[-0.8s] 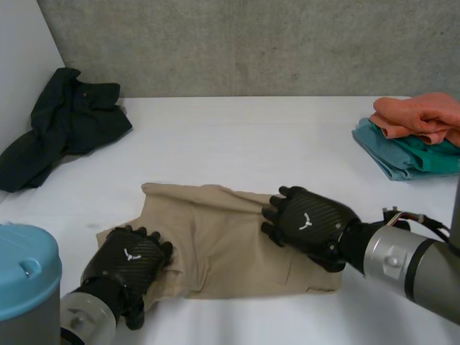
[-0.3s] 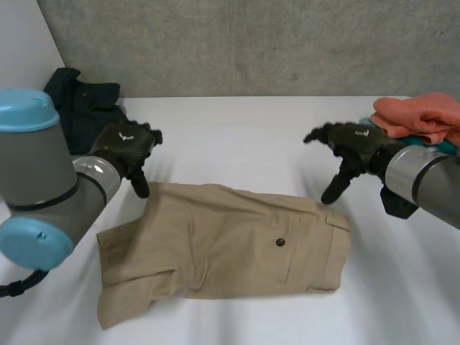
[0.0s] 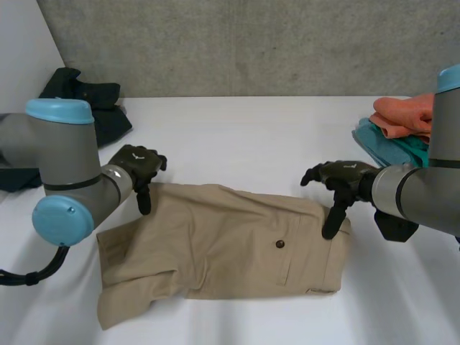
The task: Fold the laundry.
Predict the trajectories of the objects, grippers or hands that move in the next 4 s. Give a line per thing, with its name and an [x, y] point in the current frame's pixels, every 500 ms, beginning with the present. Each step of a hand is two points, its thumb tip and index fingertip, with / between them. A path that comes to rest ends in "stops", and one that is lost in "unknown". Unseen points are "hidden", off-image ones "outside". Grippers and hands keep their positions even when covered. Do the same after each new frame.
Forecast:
khaki shorts: [218, 248] [218, 241] [250, 22] [242, 132] [246, 184] [258, 197] [267, 207] stops
left robot hand: [145, 212]/[164, 167] [166, 201]/[178, 183] outside [143, 226]/[158, 201] [160, 207]/[173, 184] [190, 174]/[198, 154] [211, 154]/[222, 131] [202, 188]/[218, 141] [188, 221]/[206, 157]
right robot hand: [327, 236]/[303, 183] [320, 226]/[309, 193] outside [318, 226]/[294, 201] [332, 226]/[308, 201] [354, 226]/[333, 201] [369, 212]/[350, 175] [366, 232]/[347, 177] [360, 267]/[341, 206]

